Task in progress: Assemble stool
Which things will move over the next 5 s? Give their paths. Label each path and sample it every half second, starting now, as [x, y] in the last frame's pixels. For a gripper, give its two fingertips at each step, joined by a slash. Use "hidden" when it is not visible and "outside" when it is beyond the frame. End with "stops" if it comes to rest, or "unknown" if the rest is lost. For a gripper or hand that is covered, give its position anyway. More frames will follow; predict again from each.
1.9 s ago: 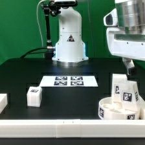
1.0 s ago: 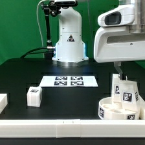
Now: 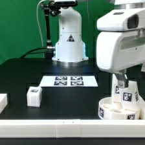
white tagged stool leg: [129, 97] [129, 97] [129, 98] [129, 98] [131, 98] [133, 98] [134, 99] [135, 99] [137, 100] stops
gripper: [127, 86]/[142, 79] [131, 90]/[141, 82] [131, 91]/[137, 87] [130, 91]/[138, 87] [128, 90]/[141, 88] [126, 89]/[142, 90] [127, 89]/[141, 91] [128, 89]/[139, 92] [134, 89]/[136, 93] [137, 88]/[134, 93] [140, 89]/[135, 93]

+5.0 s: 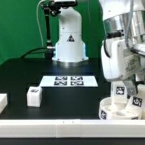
gripper: [140, 89]/[135, 93] [141, 89]/[136, 93] [123, 75]/[121, 78] [107, 74]/[105, 77] [101, 76]/[103, 79] [63, 78]/[67, 80] [60, 80]/[70, 83] [58, 88]/[81, 93] [53, 90]/[80, 92] [21, 92]/[48, 93] [24, 92]/[49, 92]

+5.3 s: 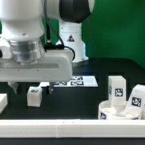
white tagged stool leg: [35, 96] [35, 96] [35, 96] [35, 96] [36, 95] [41, 91] [58, 78] [66, 75] [73, 73] [82, 80] [104, 83]
gripper: [21, 93]/[46, 93] [23, 94]/[48, 94] [23, 94]/[46, 95] [23, 97]/[46, 98] [28, 98]/[40, 99] [34, 93]/[46, 93] [52, 76]/[65, 78] [50, 84]/[63, 86] [67, 71]/[82, 73] [72, 75]/[88, 76] [94, 76]/[110, 76]

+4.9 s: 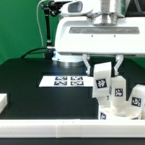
white tagged stool leg: [102, 82] [112, 86] [116, 86] [115, 90] [117, 91] [116, 93] [115, 94] [115, 96] [116, 98] stops
gripper: [94, 76]/[110, 76] [106, 79]/[121, 80] [110, 78]/[125, 80] [110, 82]/[124, 84] [112, 83]/[126, 85] [111, 83]/[124, 85] [109, 86]/[122, 88] [109, 88]/[123, 90] [103, 87]/[129, 90] [103, 76]/[131, 79] [102, 73]/[130, 77]

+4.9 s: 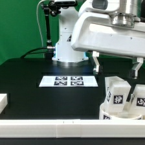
round white stool seat: [121, 114] [121, 114] [121, 114] [121, 114] [121, 114] [121, 114] [121, 114] [116, 114] stops
white tagged stool leg: [115, 93] [115, 93] [115, 93] [115, 93] [115, 93] [115, 93] [115, 93] [104, 94] stops
white tagged stool leg: [139, 101] [139, 101] [139, 101] [139, 101] [139, 101] [139, 101] [139, 101] [135, 98] stops
white tagged stool leg: [117, 99] [117, 99] [117, 99] [117, 99] [117, 99] [117, 99] [117, 99] [125, 101] stops
gripper: [102, 73]/[130, 77] [94, 75]/[122, 77] [96, 75]/[122, 76] [99, 75]/[116, 74] [105, 77]/[109, 73] [112, 87]/[108, 79] [114, 92]/[111, 85] [111, 90]/[111, 89] [109, 90]/[109, 89] [116, 88]/[116, 85] [124, 93]/[122, 85]

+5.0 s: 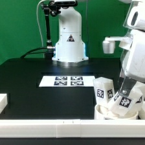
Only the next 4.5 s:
round white stool seat: [116, 114] [116, 114] [113, 114] [111, 114] [103, 114] [97, 113] [90, 110] [88, 111] stops
white tagged stool leg: [104, 94] [103, 94] [101, 94] [98, 95] [92, 94] [89, 92] [88, 90] [87, 90] [85, 90] [84, 90]
white tagged stool leg: [135, 98] [135, 98] [132, 98] [128, 97] [121, 97] [116, 97] [109, 97] [106, 97] [105, 97] [104, 97]
white tagged stool leg: [125, 101] [124, 101] [123, 102] [121, 102] [108, 101] [99, 99] [88, 92] [83, 94] [82, 95] [81, 95]
gripper: [124, 93]/[122, 85] [125, 95]/[123, 87] [120, 93]/[120, 89] [120, 93]/[120, 89] [100, 92]/[103, 87] [97, 91]/[100, 86] [77, 86]/[84, 81] [75, 86]/[84, 82] [73, 86]/[85, 84] [73, 85]/[88, 86]

